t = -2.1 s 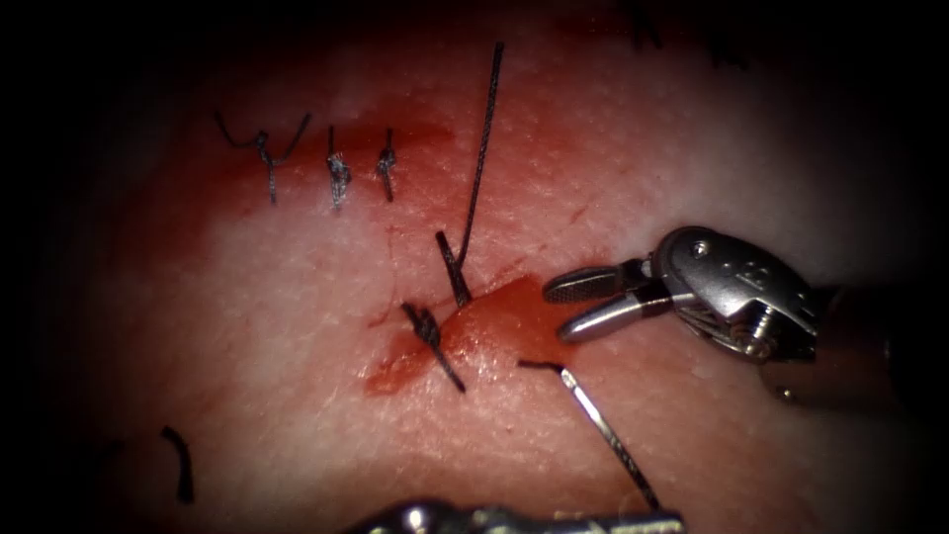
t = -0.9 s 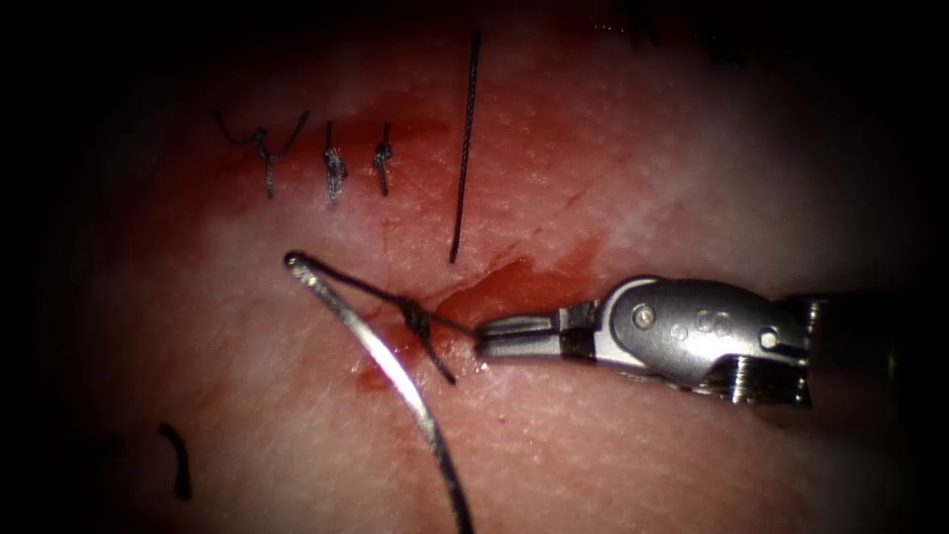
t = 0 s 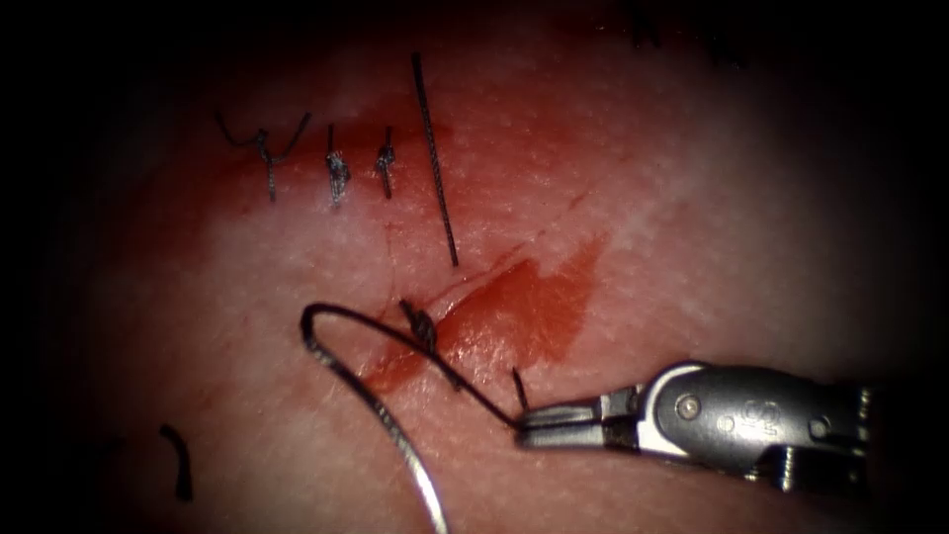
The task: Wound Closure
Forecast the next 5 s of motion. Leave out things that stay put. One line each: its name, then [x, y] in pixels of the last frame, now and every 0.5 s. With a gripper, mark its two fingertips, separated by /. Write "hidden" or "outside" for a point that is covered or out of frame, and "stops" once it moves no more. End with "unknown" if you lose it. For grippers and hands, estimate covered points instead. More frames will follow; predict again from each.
curved suture needle: [393, 427] [373, 429] [349, 428] [305, 420] [267, 442] [229, 464] [208, 492] [218, 491] [235, 473] [273, 462] [294, 461]
long black suture thread: [442, 311] [433, 328] [423, 329] [411, 270] [384, 284] [357, 299] [338, 310] [342, 301] [358, 287] [377, 279] [387, 276]
right gripper: [519, 421]/[519, 439] [518, 434]/[518, 453] [523, 424]/[523, 459] [550, 320]/[550, 433] [549, 278]/[548, 390] [547, 236]/[546, 347] [534, 196]/[525, 292] [458, 187]/[432, 252] [442, 190]/[430, 220] [436, 178]/[431, 193] [510, 160]/[496, 225]

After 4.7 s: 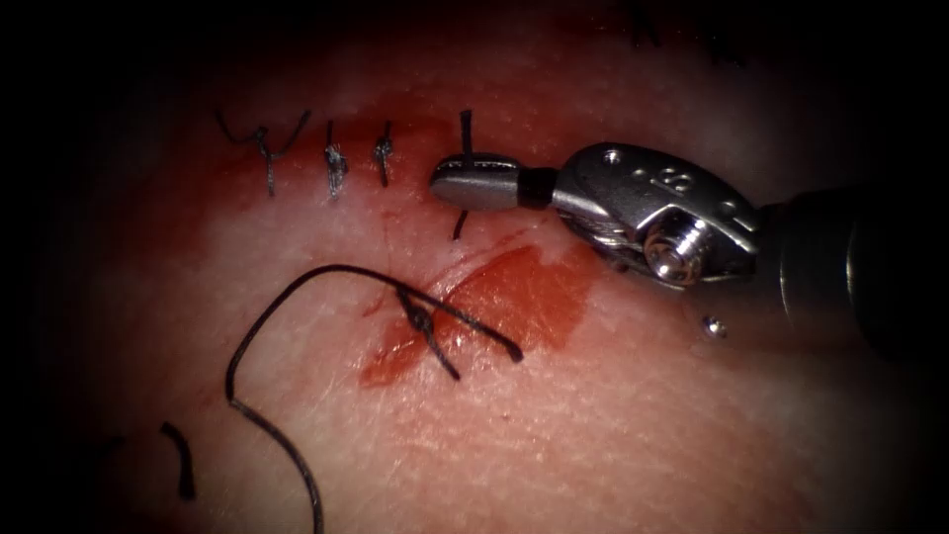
curved suture needle: [294, 460] [294, 461] [299, 462] [303, 462] [308, 463] [317, 466] [349, 472] [389, 488] [415, 506] [378, 489] [322, 479]
long black suture thread: [385, 277] [389, 274] [390, 277] [392, 279] [394, 282] [422, 260] [485, 247] [528, 258] [529, 280] [495, 289] [470, 298]
left gripper: outside [125, 444]/[147, 488] [171, 408]/[188, 446] [217, 372]/[230, 403] [262, 337]/[271, 360] [290, 299]/[298, 318] [372, 256]/[381, 274] [458, 273]/[465, 288] [500, 331]/[506, 350] [475, 290]/[483, 313] [435, 263]/[439, 287]
right gripper: [436, 169]/[432, 184] [559, 154]/[538, 252] [565, 168]/[545, 266] [572, 182]/[551, 280] [578, 196]/[558, 294] [556, 227]/[549, 266] [494, 250]/[492, 268] [455, 254]/[452, 274] [464, 247]/[459, 272] [432, 278]/[429, 303] [411, 299]/[404, 352]

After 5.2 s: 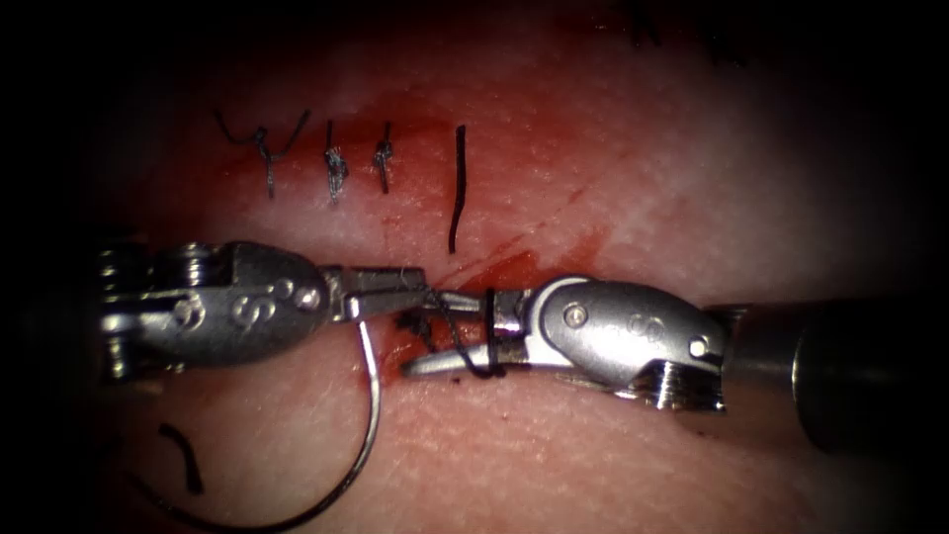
curved suture needle: [304, 482] [297, 436] [294, 418] [297, 420] [283, 411] [258, 379] [239, 332] [253, 288] [265, 277] stops
long black suture thread: [467, 304] [466, 301] [474, 289] [480, 293] [482, 293] [486, 290] [492, 282] [490, 265] [487, 258] [487, 255] [485, 249]
short black thread scrap: [187, 457] [179, 423] [182, 414] [185, 414] [174, 398] hidden hidden hidden hidden hidden hidden
left gripper: [424, 274]/[426, 298] [437, 249]/[439, 271] [446, 245]/[446, 264] [455, 257]/[455, 274] [461, 276]/[461, 291] [466, 287]/[467, 302] [474, 288]/[476, 303] [483, 273]/[484, 289] [485, 263]/[487, 280] [487, 260]/[488, 277] [483, 255]/[485, 271]
right gripper: [414, 298]/[403, 369] [396, 303]/[397, 369] [406, 292]/[414, 355] [412, 302]/[421, 358] [408, 305]/[418, 355] [419, 288]/[424, 334] [440, 261]/[434, 305] [439, 224]/[421, 267] [434, 196]/[410, 241] [439, 179]/[409, 227] [442, 168]/[406, 220]

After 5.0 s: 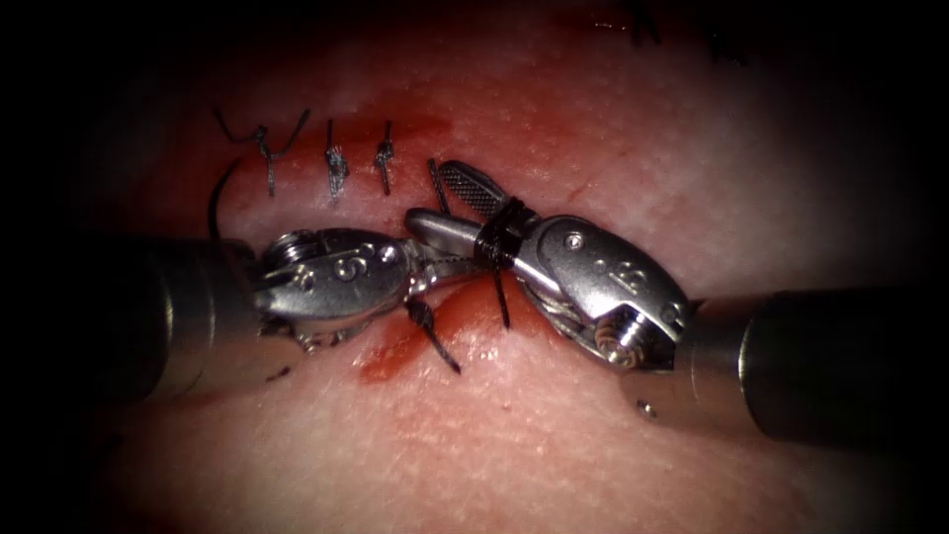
curved suture needle: [268, 273] [262, 276] [273, 276] [258, 275] [245, 267] [244, 285] [241, 270] [237, 246] [236, 226] [247, 178] [234, 166]
long black suture thread: [485, 249] [477, 239] [486, 240] [489, 252] [496, 279] [477, 288] [462, 274] [450, 255] [443, 234] [437, 205] [436, 203]
left gripper: [483, 255]/[485, 271] [480, 257]/[483, 274] [483, 271]/[486, 288] [466, 270]/[468, 287] [444, 256]/[449, 274] [406, 214]/[410, 234] [395, 168]/[398, 186] [392, 121]/[395, 140] [384, 79]/[387, 96] [370, 15]/[373, 26] [350, 0]/[353, 4]
right gripper: [442, 168]/[406, 220] [426, 159]/[399, 190] [433, 156]/[423, 169] [436, 181]/[426, 195] [461, 236]/[451, 254] [463, 284]/[453, 302] [464, 308]/[454, 325] [466, 326]/[456, 343] [473, 337]/[463, 354] [483, 339]/[474, 355] [503, 355]/[494, 374]

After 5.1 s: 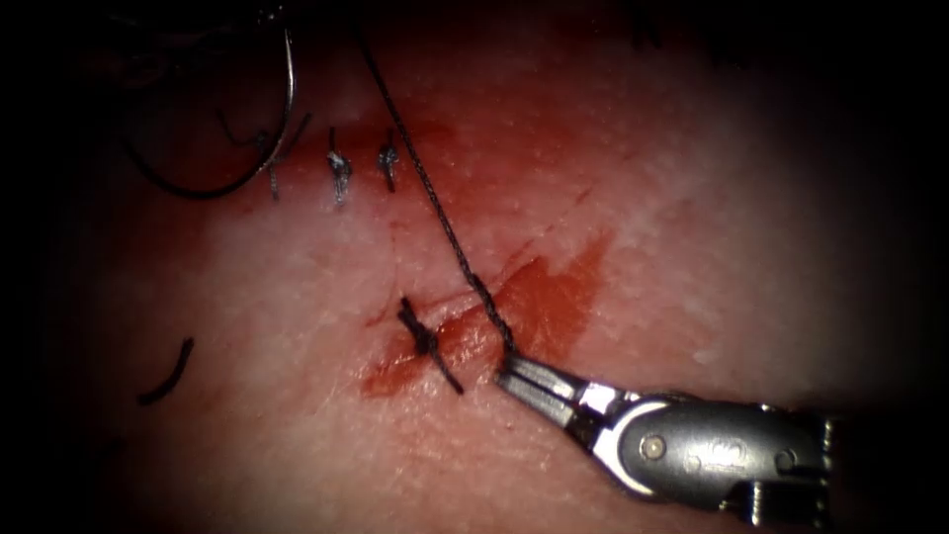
curved suture needle: [230, 166] [225, 151] [241, 228] [262, 327] [280, 405] [285, 400] [290, 389] [301, 376] [314, 371] [323, 374] [324, 378]
long black suture thread: [436, 205] [436, 208] [449, 222] [466, 239] [479, 252] [480, 250] [480, 249] [490, 250] [502, 265] [512, 285] [516, 292]
short black thread scrap: [171, 375] [171, 375] hidden hidden hidden hidden hidden [148, 400] [148, 400] hidden hidden
left gripper: [346, 0]/[348, 3] outside outside outside [432, 248]/[442, 272] [449, 252]/[455, 274] [461, 245]/[465, 266] [473, 237]/[477, 257] [482, 239]/[485, 260] [491, 254]/[494, 276] [490, 266]/[493, 287]
right gripper: [507, 359]/[498, 378] [508, 434]/[498, 454] [500, 388]/[492, 408] [490, 312]/[485, 331] [474, 239]/[471, 258] [433, 181]/[431, 200] [412, 146]/[411, 166] [430, 192]/[435, 212] [471, 290]/[483, 307] [489, 342]/[532, 373] [478, 333]/[558, 386]

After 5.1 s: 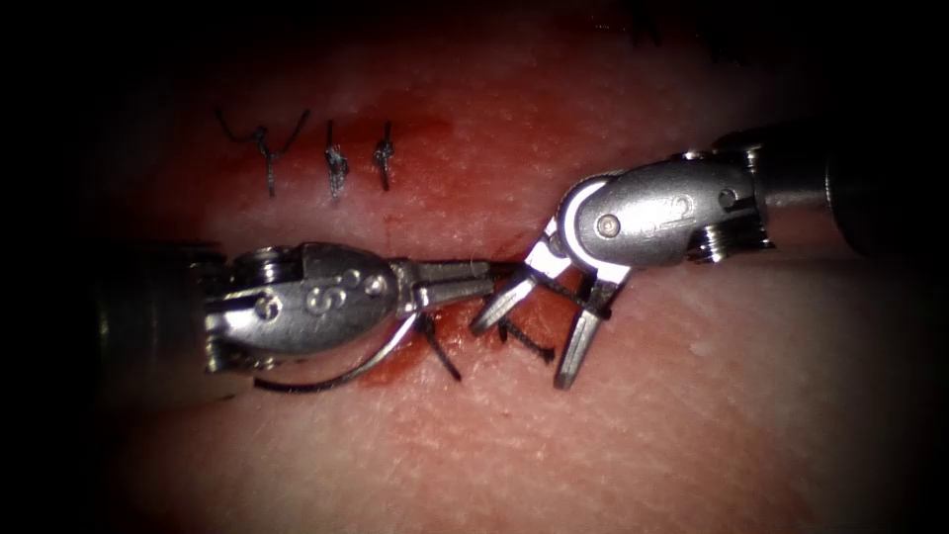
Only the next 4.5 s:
curved suture needle: [323, 378] [316, 380] [280, 338] [275, 354] [316, 435] [366, 474] [337, 480] [274, 447] [247, 372] [247, 305]
long black suture thread: [516, 292] [509, 291] [501, 300] [501, 332] [513, 375] [518, 399] [534, 386] [535, 340] [501, 280] [491, 243]
left gripper: [489, 267]/[492, 289] [485, 268]/[488, 291] [489, 320]/[492, 343] [509, 412]/[512, 434] outside outside outside [518, 414]/[525, 446] [439, 279]/[443, 311] [404, 185]/[406, 215]
right gripper: [476, 331]/[562, 387] [509, 341]/[520, 352] [509, 320]/[520, 331] [497, 291]/[510, 303] [479, 262]/[491, 275] [470, 212]/[480, 226] [514, 222]/[522, 238] [533, 253]/[538, 271] [465, 237]/[467, 255] [420, 251]/[420, 271]

